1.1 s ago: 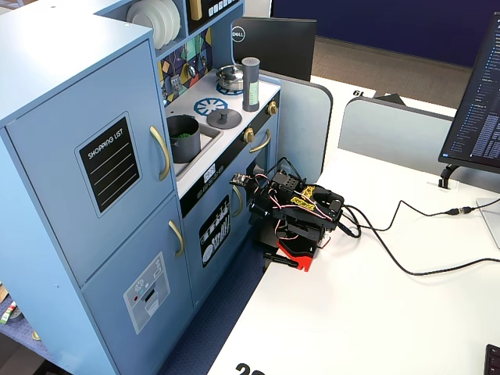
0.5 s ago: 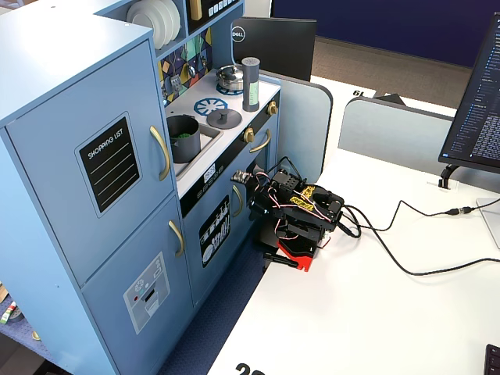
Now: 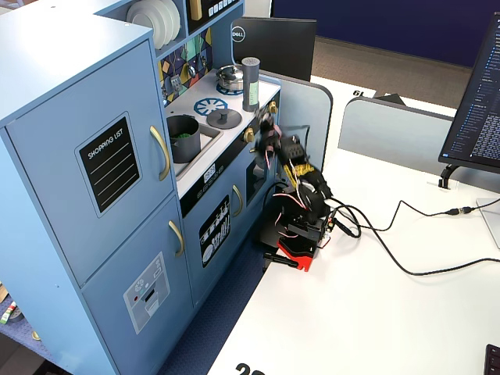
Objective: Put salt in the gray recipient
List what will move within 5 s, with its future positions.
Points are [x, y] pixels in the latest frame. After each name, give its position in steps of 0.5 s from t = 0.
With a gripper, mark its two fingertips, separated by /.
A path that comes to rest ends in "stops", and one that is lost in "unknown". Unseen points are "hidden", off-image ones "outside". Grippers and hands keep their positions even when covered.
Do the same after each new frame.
gray salt shaker with green label: [251, 84] [251, 84] [251, 84] [251, 84] [227, 87] [203, 89] [185, 98] [175, 102] [173, 105] [171, 107] [182, 91]
black robot gripper: [255, 159]/[259, 160] [244, 96]/[263, 98] [237, 86]/[260, 86] [230, 82]/[255, 81] [213, 79]/[231, 87] [196, 76]/[207, 92] [176, 85]/[184, 106] [168, 89]/[172, 112] [166, 93]/[169, 116] [165, 96]/[168, 118] [174, 78]/[183, 97]

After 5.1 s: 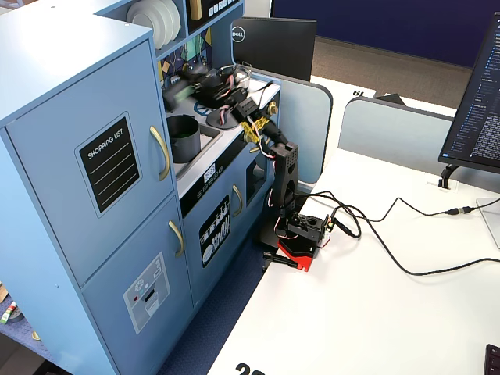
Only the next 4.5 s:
gray salt shaker with green label: [184, 87] [211, 84] [238, 82] [248, 82] stops
black robot gripper: [177, 73]/[187, 91] [202, 75]/[215, 85] [228, 77]/[244, 78] [237, 79]/[255, 77] [234, 80]/[254, 80] [232, 77]/[256, 80] [245, 120]/[255, 123] [243, 191]/[248, 193] [250, 220]/[252, 221] [250, 223]/[252, 224]

